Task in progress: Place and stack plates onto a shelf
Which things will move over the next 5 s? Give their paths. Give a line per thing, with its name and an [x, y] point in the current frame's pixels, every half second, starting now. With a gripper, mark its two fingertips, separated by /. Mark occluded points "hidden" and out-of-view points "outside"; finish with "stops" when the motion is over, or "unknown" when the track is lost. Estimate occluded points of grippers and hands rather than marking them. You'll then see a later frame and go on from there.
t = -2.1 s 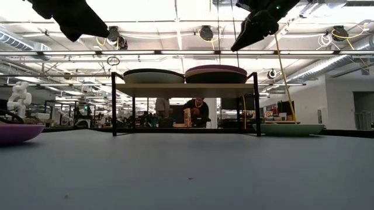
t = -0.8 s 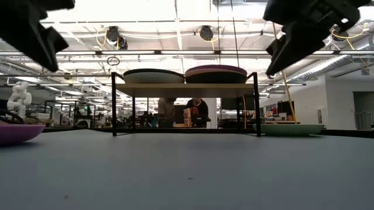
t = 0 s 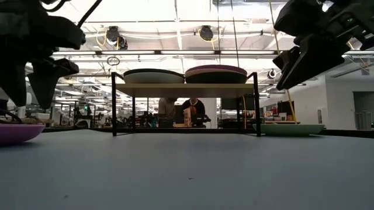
purple plate: [5, 134] [5, 134] [17, 126] [37, 114] [85, 86] [133, 57] [162, 45] [160, 58] [155, 67] [154, 71] [154, 71]
robot's left gripper: [46, 110]/[22, 108] [48, 128]/[21, 132] [38, 138]/[34, 139] [92, 93]/[91, 93] [142, 47]/[142, 48] [151, 32]/[151, 32] [142, 40]/[142, 40] [139, 57]/[139, 56] [136, 61]/[138, 61] stops
robot's right gripper: [287, 85]/[281, 87] [284, 81]/[278, 84] [284, 81]/[278, 83] [281, 78]/[275, 81] [280, 78]/[274, 81] [278, 76]/[271, 79] [261, 54]/[256, 56] [259, 50]/[254, 53] [261, 49]/[256, 53] [262, 48]/[257, 52] [263, 48]/[258, 51]

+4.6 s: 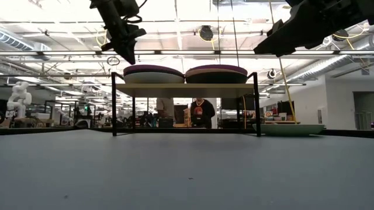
robot's left gripper: [133, 63]/[134, 63] [139, 59]/[140, 59] [128, 62]/[128, 62] [122, 69]/[122, 69] [124, 68]/[124, 68] [123, 76]/[123, 76] [125, 62]/[125, 62] [137, 50]/[137, 50] [135, 38]/[135, 38] [136, 29]/[136, 29] [139, 26]/[139, 26]
robot's right gripper: [262, 48]/[257, 52] [265, 46]/[260, 50] [272, 43]/[265, 47] [272, 43]/[265, 47] [272, 43]/[265, 47] [272, 43]/[265, 47] [272, 43]/[265, 47] [271, 45]/[264, 48] [272, 51]/[269, 54] [292, 64]/[290, 65] [306, 96]/[304, 95]

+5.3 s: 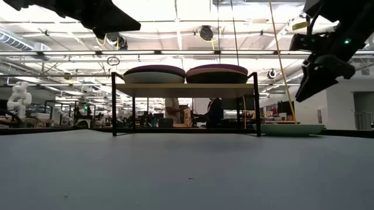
green plate: [289, 130] [289, 130] [289, 130] [289, 130] [290, 129] [294, 126] [298, 123] [303, 120] [293, 96] [280, 69] [261, 40]
robot's left gripper: [139, 26]/[139, 25] [139, 26]/[139, 26] [139, 27]/[139, 26] [139, 27]/[139, 27] [138, 29]/[138, 29] [138, 29]/[138, 28] [138, 28]/[138, 28] [138, 28]/[138, 28] [139, 29]/[139, 29] [141, 32]/[141, 32] [158, 25]/[158, 25]
robot's right gripper: [300, 95]/[298, 93] [292, 104]/[292, 101] [291, 114]/[292, 106] [291, 128]/[291, 120] [293, 131]/[292, 126] [293, 131]/[293, 130] [291, 120]/[291, 120] [293, 108]/[293, 108] [291, 85]/[291, 85] [286, 49]/[286, 49] [271, 17]/[271, 17]

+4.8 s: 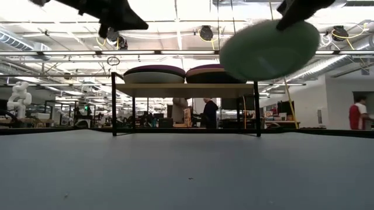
green plate: [269, 50] [248, 25] [247, 21] [247, 20] [247, 20] [247, 20] [247, 20] [246, 20] [242, 19] [230, 25] [220, 41]
robot's left gripper: [147, 25]/[147, 25] [168, 45]/[168, 45] [180, 58]/[180, 58] [177, 65]/[177, 65] [177, 66]/[177, 66] [179, 62]/[180, 62] [180, 64]/[180, 64] [179, 66]/[179, 66] [171, 37]/[171, 37] [159, 26]/[159, 26] [152, 27]/[152, 27]
robot's right gripper: [279, 29]/[279, 29] [259, 6]/[259, 6] [252, 7]/[252, 7] [252, 8]/[252, 8] [252, 8]/[252, 8] [253, 8]/[253, 8] [253, 8]/[253, 8] [253, 8]/[253, 8] [243, 8]/[243, 8] [221, 11]/[221, 11] [209, 30]/[209, 30]

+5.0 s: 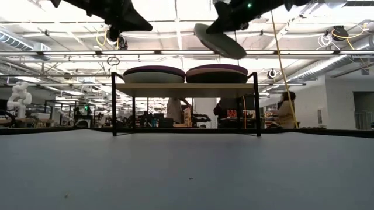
green plate: [220, 41] [219, 58] [220, 63] [223, 67] [223, 69] [223, 69] [222, 69] [218, 68] stops
robot's left gripper: [152, 27]/[152, 27] [147, 34]/[147, 34] stops
robot's right gripper: [209, 30]/[209, 30] [207, 50]/[207, 50] [209, 58]/[209, 58] [208, 58]/[209, 58] [220, 46]/[221, 46] [248, 55]/[248, 55] [254, 66]/[254, 66] [248, 65]/[248, 65] [246, 65]/[246, 65] [252, 70]/[252, 70] [249, 70]/[249, 70]

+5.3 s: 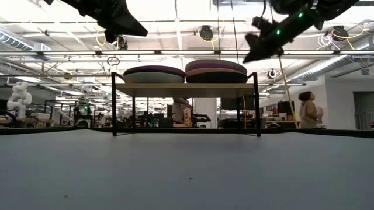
robot's left gripper: [147, 33]/[147, 33] [159, 26]/[159, 26] [162, 25]/[162, 25] [162, 25]/[162, 25] [162, 25]/[162, 25] [171, 24]/[171, 24] [191, 49]/[191, 49] [190, 61]/[190, 61] [188, 65]/[188, 65] [187, 41]/[187, 41] [196, 15]/[196, 14]
robot's right gripper: [245, 61]/[245, 61] [217, 30]/[217, 30] [209, 50]/[209, 50] [211, 58]/[211, 58] [211, 52]/[211, 52] [235, 17]/[235, 17] [265, 26]/[265, 26] [276, 23]/[276, 23] [276, 22]/[276, 22] [293, 33]/[293, 33] outside

